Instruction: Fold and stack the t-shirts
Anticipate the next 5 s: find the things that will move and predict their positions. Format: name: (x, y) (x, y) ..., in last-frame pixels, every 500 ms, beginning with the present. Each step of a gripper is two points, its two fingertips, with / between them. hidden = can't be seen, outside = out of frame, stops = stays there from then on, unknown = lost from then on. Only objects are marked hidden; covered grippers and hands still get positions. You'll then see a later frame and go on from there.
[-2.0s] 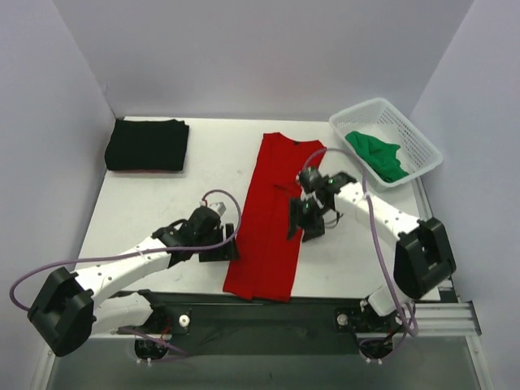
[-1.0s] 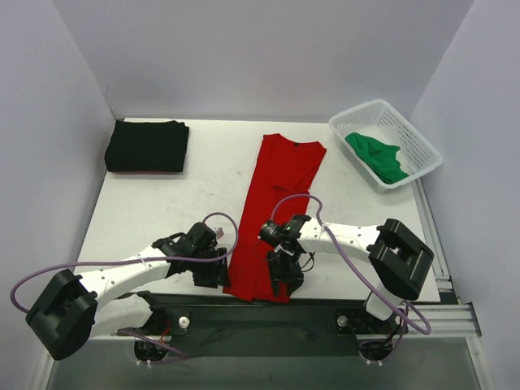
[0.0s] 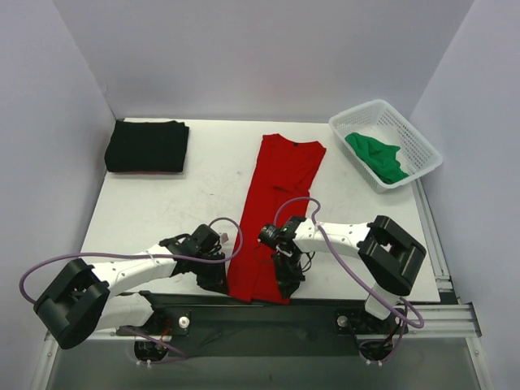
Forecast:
red t-shirt: (275, 216) (275, 217) (276, 219) (277, 221) (279, 221) (282, 209) (284, 199) (284, 192) stops
robot's left gripper: (227, 292)/(228, 292) (228, 292)/(228, 292) (229, 293)/(229, 293) (228, 294)/(228, 294) (232, 286)/(233, 286) (246, 254)/(246, 254) (260, 214)/(260, 214) (262, 189)/(262, 189) (255, 192)/(263, 188) (244, 203)/(257, 200) (242, 230)/(256, 228)
robot's right gripper: (283, 297)/(286, 297) (287, 297)/(290, 297) (293, 299)/(296, 299) (295, 302)/(298, 302) (297, 299)/(300, 300) (299, 268)/(301, 268) (304, 219)/(307, 219) (309, 198)/(311, 198) (305, 187)/(316, 192) (309, 188)/(319, 191) (303, 202)/(310, 204)

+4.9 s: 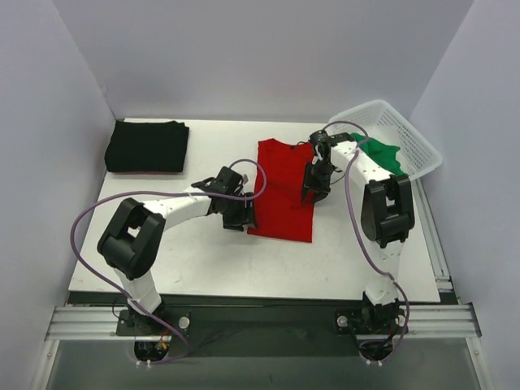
red t-shirt: (284, 190) (284, 190) (284, 190) (284, 190) (284, 190) (284, 190) (284, 191) (280, 195) (277, 205) (276, 228) (278, 228)
robot's left gripper: (243, 229)/(257, 227) (241, 236)/(252, 234) (243, 237)/(253, 235) (246, 237)/(255, 235) (246, 236)/(254, 234) (249, 234)/(255, 233) (252, 234)/(252, 234) (247, 240)/(247, 240) (238, 245)/(238, 245) (228, 260)/(228, 260) (242, 232)/(242, 232)
robot's right gripper: (303, 201)/(311, 203) (299, 194)/(307, 196) (297, 184)/(307, 187) (307, 213)/(321, 217) (302, 233)/(314, 238) (304, 238)/(314, 242) (306, 241)/(309, 241) (306, 243)/(308, 244) (307, 244)/(310, 245) (308, 258)/(311, 259) (316, 233)/(319, 234)

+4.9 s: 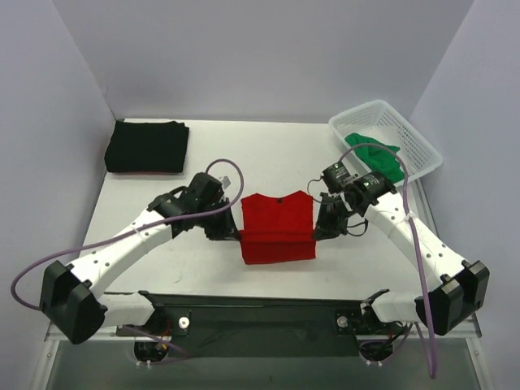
red t-shirt: (278, 229) (282, 222) (281, 214) (280, 209) (279, 206) (279, 206) (279, 208) (280, 208) (280, 208) (270, 204) (239, 195)
robot's left gripper: (240, 237)/(240, 237) (248, 215)/(248, 215) (245, 207)/(245, 207) (238, 197)/(246, 192) (224, 210)/(239, 200) (231, 218)/(244, 207) (243, 220)/(256, 209) (249, 216)/(261, 206) (256, 213)/(263, 207) (255, 209)/(255, 209) (214, 190)/(214, 190)
robot's right gripper: (315, 236)/(317, 237) (316, 207)/(319, 208) (308, 190)/(311, 191) (295, 172)/(309, 176) (298, 184)/(317, 188) (274, 213)/(293, 213) (276, 224)/(293, 225) (275, 224)/(293, 226) (275, 225)/(293, 226) (275, 222)/(293, 224) (290, 222)/(309, 225)

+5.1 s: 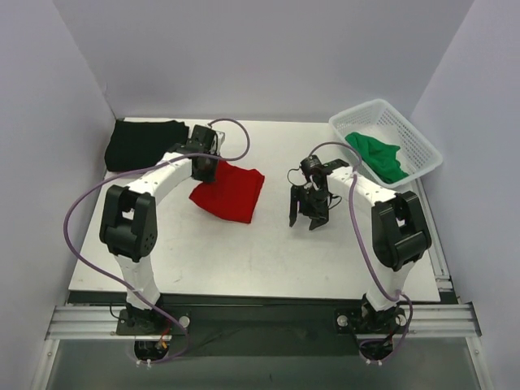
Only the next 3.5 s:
red t-shirt: (228, 192) (201, 172) (181, 142) (168, 129) (157, 140) (153, 144) stops
robot's left gripper: (209, 181)/(209, 181) (187, 154)/(187, 154) (173, 123)/(173, 123) (156, 117)/(156, 117) (136, 130)/(136, 130) (99, 128)/(122, 121) (146, 143)/(174, 140) (181, 190)/(208, 189)
robot's right gripper: (291, 225)/(310, 228) (293, 228)/(311, 231) (295, 233)/(313, 237) (294, 236)/(312, 239) (294, 238)/(313, 241) (293, 231)/(313, 235) (304, 217)/(324, 219) (314, 203)/(335, 206)

